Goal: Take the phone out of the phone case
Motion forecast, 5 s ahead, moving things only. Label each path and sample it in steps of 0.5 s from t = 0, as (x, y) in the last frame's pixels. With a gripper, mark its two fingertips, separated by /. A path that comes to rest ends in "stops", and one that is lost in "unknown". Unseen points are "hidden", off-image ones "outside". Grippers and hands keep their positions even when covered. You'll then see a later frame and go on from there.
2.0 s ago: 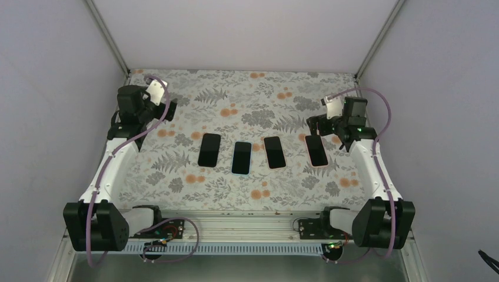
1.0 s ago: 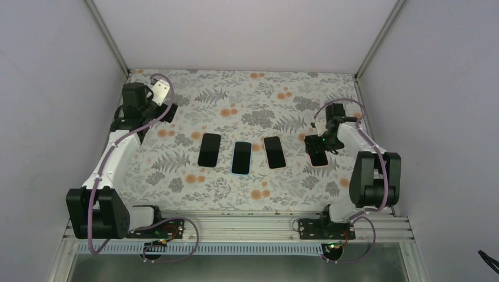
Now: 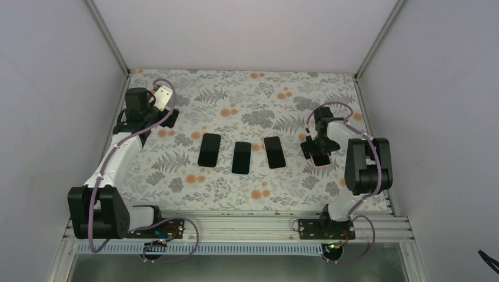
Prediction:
dark blue phone: (318, 150) (318, 150) (318, 150) (316, 150) (311, 150) (275, 129) (241, 125) (230, 119) (228, 120) (231, 118) (233, 121)
pink phone case: (318, 150) (318, 150) (318, 150) (316, 150) (311, 150) (275, 129) (241, 125) (230, 119) (228, 120) (231, 118) (233, 121)
robot's left gripper: (154, 98)/(177, 110) (156, 98)/(178, 110) (158, 99)/(180, 112) (162, 104)/(183, 117) (178, 96)/(196, 110) (219, 102)/(230, 110) (224, 106)/(233, 108) (227, 111)/(233, 111) (231, 114)/(232, 114) (227, 114)/(227, 115) (229, 121)/(229, 122)
robot's right gripper: (307, 156)/(329, 150) (309, 156)/(331, 149) (307, 155)/(328, 148) (307, 155)/(326, 150) (303, 154)/(320, 147) (268, 134)/(283, 121) (243, 133)/(254, 118) (232, 124)/(244, 108) (229, 127)/(243, 107) (267, 126)/(279, 103) (259, 140)/(262, 121)

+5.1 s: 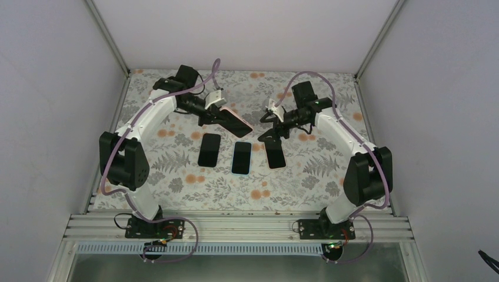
dark blue phone: (233, 122) (235, 123) (235, 123) (235, 122) (236, 121) (240, 129) (243, 144) (242, 142) (242, 142) (242, 141) (240, 138)
pink phone case: (233, 122) (235, 123) (235, 123) (235, 122) (236, 121) (240, 129) (243, 144) (242, 142) (242, 142) (242, 141) (240, 138)
robot's left gripper: (230, 120)/(230, 121) (231, 120)/(231, 122) (232, 121)/(232, 122) (232, 121)/(231, 123) (232, 119)/(232, 121) (233, 119)/(233, 121) (238, 140)/(237, 141) (238, 138)/(237, 140) (237, 137)/(237, 139) stops
robot's right gripper: (259, 139)/(262, 121) (256, 133)/(261, 116) (255, 134)/(261, 118) (255, 133)/(261, 117) (256, 130)/(261, 114) (258, 127)/(263, 111) (272, 105)/(281, 89) (266, 149)/(268, 129) (263, 155)/(264, 136) (261, 152)/(262, 133) (260, 144)/(264, 127)

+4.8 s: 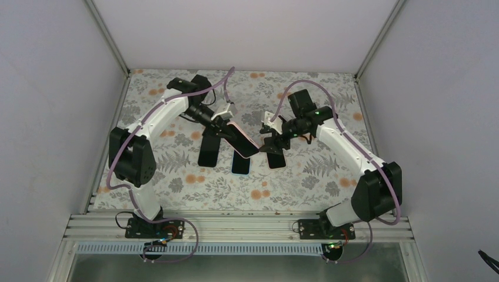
dark blue phone: (241, 139) (238, 137) (234, 138) (229, 136) (233, 126) (241, 110) (253, 93) (261, 83) (263, 75) stops
pink phone case: (241, 139) (238, 137) (234, 138) (229, 136) (233, 126) (241, 110) (253, 93) (261, 83) (263, 75) stops
robot's left gripper: (236, 136)/(236, 138) (235, 134)/(234, 135) (232, 134)/(231, 136) (227, 134)/(227, 135) (230, 121)/(229, 122) (231, 96)/(232, 112) (232, 74)/(237, 102) (256, 96)/(264, 117) (256, 82)/(266, 101) (255, 81)/(265, 97) (257, 82)/(262, 89)
robot's right gripper: (260, 149)/(262, 132) (257, 143)/(262, 126) (246, 143)/(250, 127) (236, 148)/(235, 138) (242, 133)/(241, 132) (245, 126)/(245, 125) (259, 102)/(260, 102) (266, 95)/(267, 95) (266, 91)/(267, 91) (265, 89)/(266, 89) (261, 85)/(262, 85)

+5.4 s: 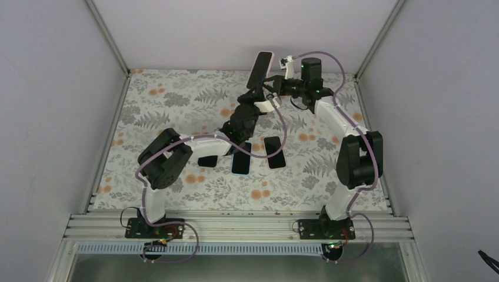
dark blue phone: (260, 71) (242, 72) (200, 93) (168, 125) (168, 133) (169, 133) (170, 134) (170, 134) (169, 135) hidden (169, 135)
pink phone case: (260, 71) (274, 77) (286, 89) (295, 105) (303, 115) (306, 119) (307, 122) stops
robot's left gripper: (257, 83)/(259, 85) (246, 90)/(247, 91) (213, 101)/(213, 102) (165, 129)/(165, 130) (168, 136)/(169, 137) (169, 137)/(170, 144) (170, 142)/(172, 154) (174, 103)/(183, 124) (220, 103)/(226, 121) (242, 104)/(248, 119) (253, 114)/(259, 128)
robot's right gripper: (261, 83)/(262, 83) (263, 91)/(264, 90) (291, 95)/(293, 94) (305, 115)/(306, 115) (310, 124)/(312, 123) (314, 128)/(315, 128) (314, 131)/(317, 130) (316, 133)/(336, 126) (279, 160)/(294, 145) (271, 165)/(287, 153) (269, 166)/(285, 155)

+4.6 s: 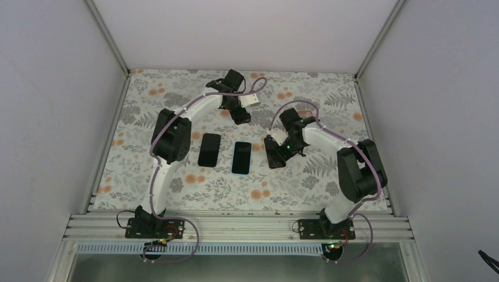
black phone in cream case: (274, 152) (274, 152) (274, 151) (274, 151) (273, 151) (272, 150) (271, 149) (274, 143) (260, 134) (254, 133) (250, 130)
robot's left gripper: (244, 108)/(250, 122) (254, 115)/(260, 128) (255, 118)/(260, 132) (255, 120)/(260, 133) (255, 121)/(260, 134) (249, 121)/(256, 134) (240, 111)/(247, 123) (243, 119)/(248, 123) (245, 124)/(249, 124) (248, 123)/(249, 123) (246, 121)/(246, 122)
robot's right gripper: (270, 165)/(286, 153) (269, 165)/(285, 154) (270, 158)/(287, 146) (268, 160)/(285, 149) (267, 159)/(284, 148) (266, 159)/(282, 146) (266, 158)/(279, 144) (272, 148)/(285, 133) (258, 141)/(271, 126) (250, 139)/(262, 125) (255, 141)/(266, 122)

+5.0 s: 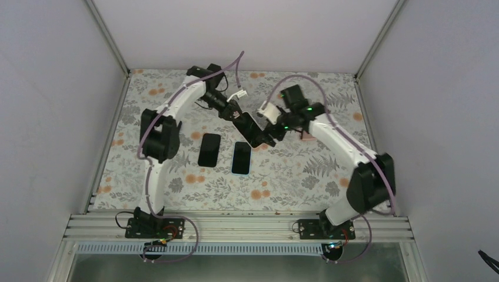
black phone in cream case: (249, 130) (246, 133) (246, 134) (248, 134) (248, 133) (247, 129) (246, 128) (245, 131) (234, 129) (247, 105) (260, 79)
robot's left gripper: (245, 121)/(246, 122) (241, 126)/(241, 127) (241, 127)/(241, 129) (242, 126)/(242, 128) (242, 126)/(242, 128) (241, 124)/(241, 126) (242, 123)/(242, 125) (242, 125)/(242, 126) (236, 118)/(235, 120) (224, 69)/(233, 98) (244, 86)/(256, 109)
robot's right gripper: (258, 139)/(269, 120) (265, 144)/(270, 125) (267, 144)/(271, 127) (268, 147)/(271, 130) (267, 146)/(270, 128) (266, 138)/(271, 122) (265, 137)/(270, 121) (252, 135)/(256, 119) (243, 134)/(243, 131) (263, 111)/(263, 110) (265, 89)/(267, 89)

